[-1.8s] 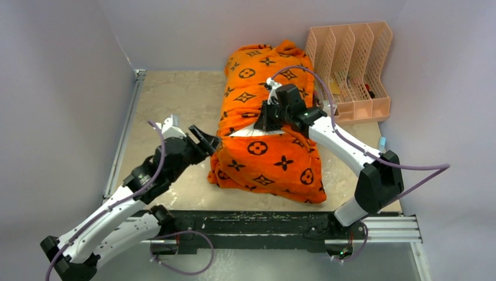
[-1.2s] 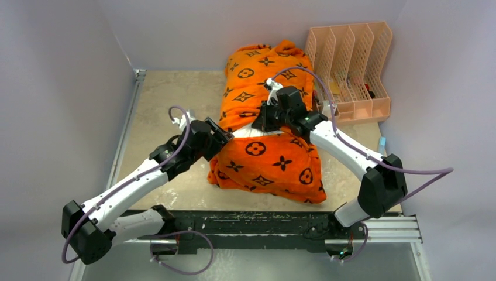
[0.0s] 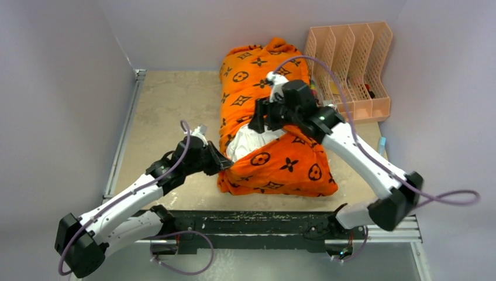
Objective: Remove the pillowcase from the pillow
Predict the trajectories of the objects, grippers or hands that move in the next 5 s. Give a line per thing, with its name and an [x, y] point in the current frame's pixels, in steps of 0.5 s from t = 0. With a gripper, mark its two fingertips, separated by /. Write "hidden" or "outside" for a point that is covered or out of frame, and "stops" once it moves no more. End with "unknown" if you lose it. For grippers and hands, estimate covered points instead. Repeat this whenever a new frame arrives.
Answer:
robot's left gripper: [233, 165]/[234, 165] [247, 171]/[247, 171] [236, 158]/[240, 158] [260, 135]/[268, 139] [261, 152]/[274, 159] [265, 157]/[267, 157] [256, 145]/[257, 146] [244, 142]/[258, 141] [236, 151]/[255, 152] [248, 159]/[263, 161] [253, 135]/[255, 135]
robot's right gripper: [249, 125]/[263, 121] [275, 139]/[289, 144] [281, 146]/[286, 148] [286, 152]/[286, 152] [287, 154]/[287, 154] [287, 154]/[287, 154] [288, 175]/[288, 175] [280, 177]/[280, 177] [278, 175]/[278, 175] [278, 174]/[278, 174] [273, 171]/[273, 171]

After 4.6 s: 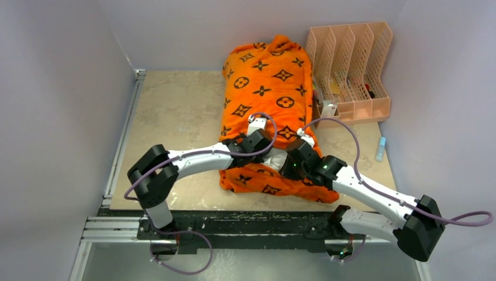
orange patterned pillowcase: [270, 122] [266, 120] [264, 121] [265, 121] [255, 119] [244, 116] [240, 126] [237, 129] stops
white pillow: [267, 119] [264, 116] [262, 117] [263, 118] [253, 115] [243, 113] [238, 122] [235, 125] stops
robot's left gripper: [258, 160]/[259, 160] [252, 132]/[253, 132] [242, 115]/[243, 115] [224, 119]/[235, 117] [253, 158]/[266, 163] [213, 136]/[228, 134] [185, 146]/[199, 139] [183, 154]/[199, 143] [165, 142]/[179, 128] [166, 150]/[175, 134] [172, 144]/[179, 133]
robot's right gripper: [279, 174]/[279, 174] [271, 169]/[271, 169] [258, 171]/[267, 171] [270, 138]/[293, 132] [279, 135]/[280, 135] [234, 101]/[234, 101] [254, 150]/[256, 150] [223, 109]/[235, 101] [219, 131]/[230, 122] [212, 122]/[222, 110] [200, 129]/[210, 117]

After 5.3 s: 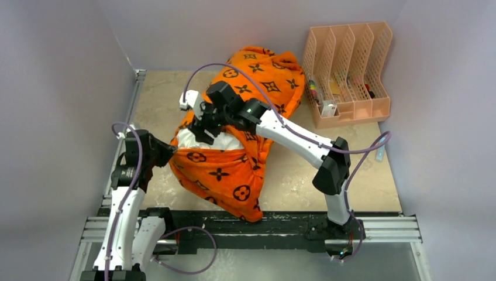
robot's left gripper: [176, 149]/[177, 148] [178, 153]/[179, 152] [179, 157]/[179, 156] [181, 162]/[182, 161] [181, 162]/[182, 161] [182, 162]/[183, 161] [182, 162]/[183, 161] [187, 158]/[190, 153] [189, 151]/[189, 150] [187, 169]/[188, 168] [188, 167]/[189, 166]
robot's right gripper: [196, 141]/[200, 125] [195, 158]/[195, 141] [194, 141]/[203, 122] [196, 143]/[209, 125] [196, 141]/[217, 128] [191, 148]/[214, 143] [203, 148]/[208, 147] [201, 131]/[201, 131] [203, 119]/[204, 119] [232, 65]/[232, 65] [201, 158]/[209, 146]

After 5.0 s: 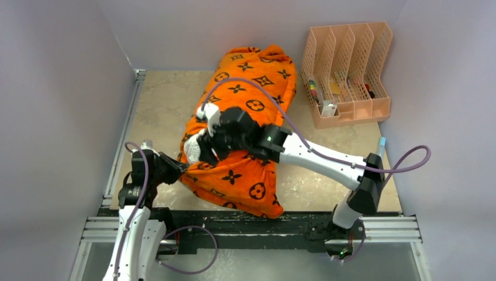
robot's left gripper: [188, 167]/[189, 166] [171, 158]/[178, 151] [178, 141]/[186, 137] [244, 147]/[255, 150] [236, 146]/[250, 150] [253, 166]/[254, 167] [256, 172]/[257, 172] [262, 191]/[263, 192] [259, 183]/[261, 183] [241, 150]/[257, 151] [169, 135]/[188, 124]
robot's right gripper: [200, 156]/[209, 145] [239, 142]/[257, 130] [246, 145]/[254, 140] [255, 137]/[255, 137] [256, 137]/[256, 137] [259, 138]/[260, 138] [265, 128]/[265, 128] [278, 132]/[278, 132] [279, 128]/[283, 128] [260, 116]/[271, 111] [223, 149]/[237, 139]

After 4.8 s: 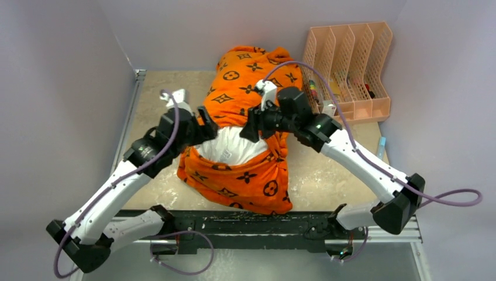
orange patterned pillowcase: [243, 130] [244, 130] [246, 129] [252, 125] [259, 118] [263, 115] stops
white pillow: [243, 124] [243, 124] [246, 124] [250, 119] [256, 112] [258, 111] stops
robot's left gripper: [199, 131]/[218, 126] [175, 164]/[192, 151] [195, 161]/[196, 160] [200, 155]/[201, 154] [225, 170]/[226, 170] [236, 172]/[241, 171] [224, 152]/[239, 147] [224, 147]/[235, 134] [237, 145]/[242, 137] [243, 140]/[244, 139] [249, 141]/[250, 140]
robot's right gripper: [240, 134]/[250, 128] [204, 146]/[225, 134] [220, 150]/[225, 148] [247, 118]/[247, 118] [237, 104]/[237, 104] [234, 107]/[234, 107] [248, 117]/[248, 117] [247, 117]/[248, 117] [249, 116]/[249, 116] [268, 113]/[283, 111] [280, 144]/[295, 148]

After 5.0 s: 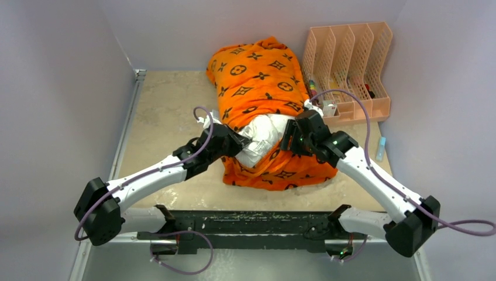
orange patterned pillowcase: [265, 116] [264, 116] [255, 113] [253, 115] [253, 115] [253, 115] [253, 115] [253, 115] [252, 114] [249, 112] [247, 109]
white pillow: [261, 113] [260, 112] [252, 107] [250, 109] [250, 109] [250, 109] [250, 109] [250, 109] [249, 108] [248, 105] [247, 102]
robot's left gripper: [249, 141]/[250, 140] [240, 132]/[241, 131] [209, 112]/[210, 111] [194, 125]/[206, 113] [175, 153]/[188, 140] [186, 160]/[198, 147] [227, 164]/[246, 160] [232, 170]/[250, 162] [228, 156]/[244, 145] [238, 146]/[239, 145] [226, 113]/[227, 112]
robot's right gripper: [280, 145]/[295, 148] [293, 151]/[293, 151] [283, 172]/[283, 172] [278, 166]/[278, 166] [274, 166]/[274, 166] [272, 166]/[272, 166] [271, 166]/[271, 166] [270, 165]/[270, 165] [270, 165]/[270, 165] [270, 164]/[270, 164] [265, 168]/[265, 168]

